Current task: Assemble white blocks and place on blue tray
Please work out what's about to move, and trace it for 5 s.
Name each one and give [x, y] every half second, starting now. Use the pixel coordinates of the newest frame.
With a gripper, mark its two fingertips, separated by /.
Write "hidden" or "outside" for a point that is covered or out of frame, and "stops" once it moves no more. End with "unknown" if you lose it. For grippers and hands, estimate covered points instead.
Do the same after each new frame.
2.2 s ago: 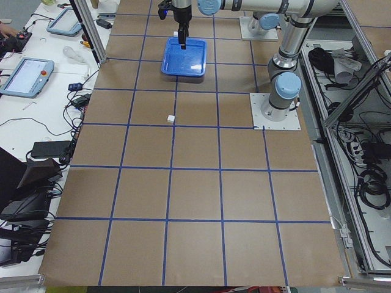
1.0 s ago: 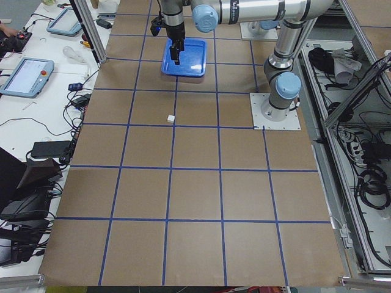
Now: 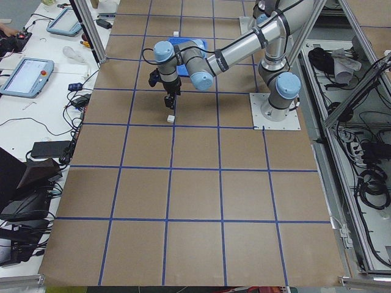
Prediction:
small white block: [171, 118] [171, 118] [171, 118] [171, 118] [171, 118] [169, 114] [171, 96] [174, 79] [177, 61] [185, 55] [187, 55]
robot's left gripper: [174, 111]/[179, 98] [172, 118]/[177, 105] [171, 124]/[176, 112] [170, 125]/[173, 115] [170, 124]/[173, 118] [169, 120]/[170, 115] [166, 102]/[167, 97] [167, 81]/[169, 76] [176, 67]/[177, 63] [184, 60]/[185, 56] [187, 59]/[188, 55]
robot's right gripper: [186, 1]/outside [183, 8]/[170, 8] [179, 19]/[167, 19] [182, 29]/[170, 29] [183, 33]/[171, 33] [181, 34]/[172, 34] [178, 34]/[173, 34] [177, 29]/[172, 29] [180, 29]/[175, 28] stops

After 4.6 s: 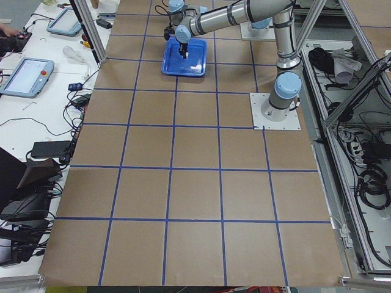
robot's left gripper: [184, 59]/[185, 55] [187, 59]/[188, 55] [188, 61]/[189, 57] [188, 61]/[189, 57] [187, 62]/[189, 52] [183, 60]/[184, 50] [175, 64]/[177, 53] [174, 62]/[175, 51] [178, 60]/[178, 48] [183, 59]/[183, 46] [185, 57]/[186, 44]
robot's right gripper: [181, 31]/[176, 30] [181, 32]/[176, 31] [183, 36]/[178, 36] [187, 42]/[182, 42] [191, 47]/[186, 47] [193, 51]/[188, 50] [193, 51]/[188, 51] [192, 51]/[187, 51] [192, 53]/[187, 53] stops

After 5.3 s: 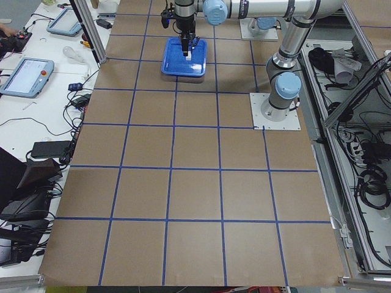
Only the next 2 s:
robot's right gripper: [191, 55]/[186, 54] [192, 55]/[185, 54] [192, 51]/[179, 50] [181, 31]/[169, 28] [187, 6]/[176, 1]

